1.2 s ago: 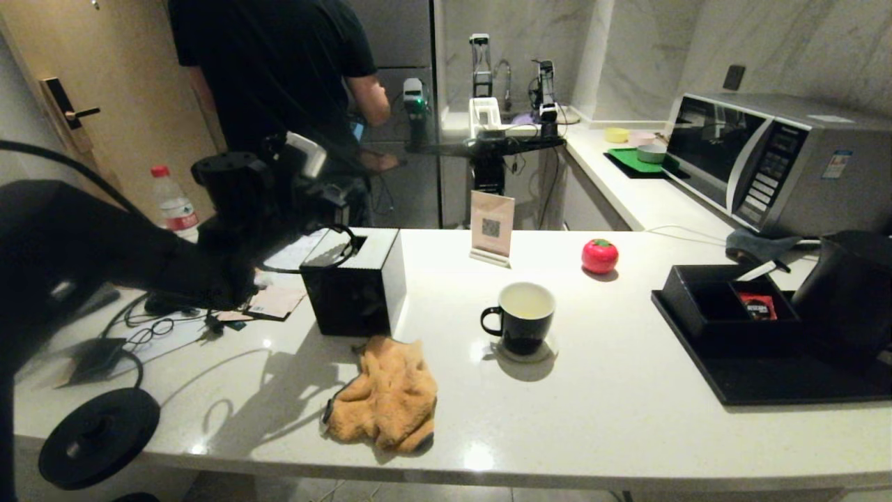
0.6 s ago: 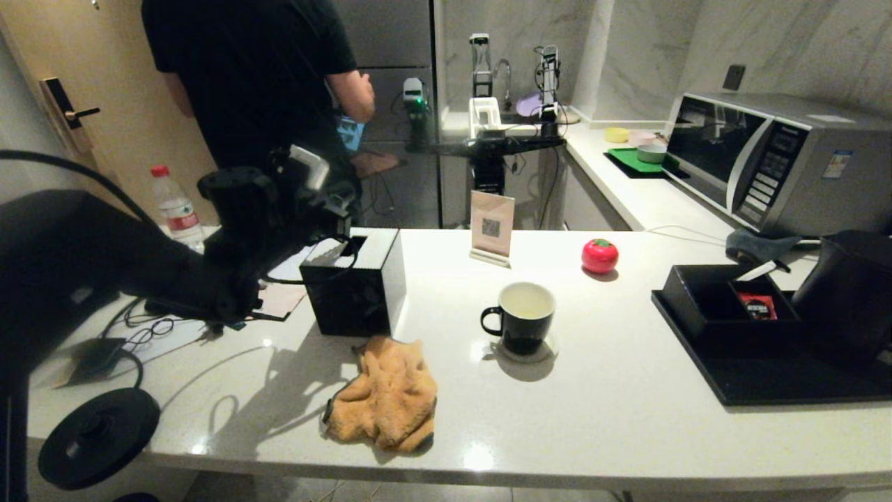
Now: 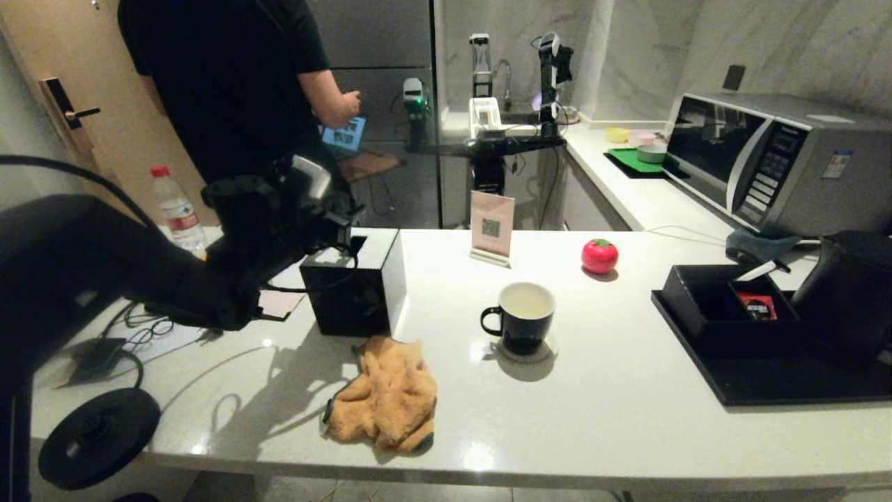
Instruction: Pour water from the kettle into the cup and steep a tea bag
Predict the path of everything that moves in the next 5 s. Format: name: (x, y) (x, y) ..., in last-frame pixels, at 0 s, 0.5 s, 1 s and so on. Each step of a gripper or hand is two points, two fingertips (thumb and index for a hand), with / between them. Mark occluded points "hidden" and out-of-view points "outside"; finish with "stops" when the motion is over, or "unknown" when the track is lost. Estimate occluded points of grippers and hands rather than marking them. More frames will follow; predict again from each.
hand on the right: (350, 95)/(358, 92) (352, 103)/(361, 102) (354, 110)/(363, 113) (350, 117)/(358, 122) (345, 122)/(354, 127) (346, 122)/(354, 127) (348, 122)/(356, 129) (348, 123)/(358, 130) (349, 125)/(359, 131) (351, 127)/(361, 134) (356, 129)/(366, 135)
robot's left gripper: (338, 194)/(360, 203) (326, 189)/(366, 206) (320, 181)/(368, 201) (327, 180)/(357, 192) (345, 169)/(346, 170) (318, 199)/(319, 200) (248, 306)/(250, 307) (190, 384)/(192, 385) (103, 488)/(105, 489) outside outside

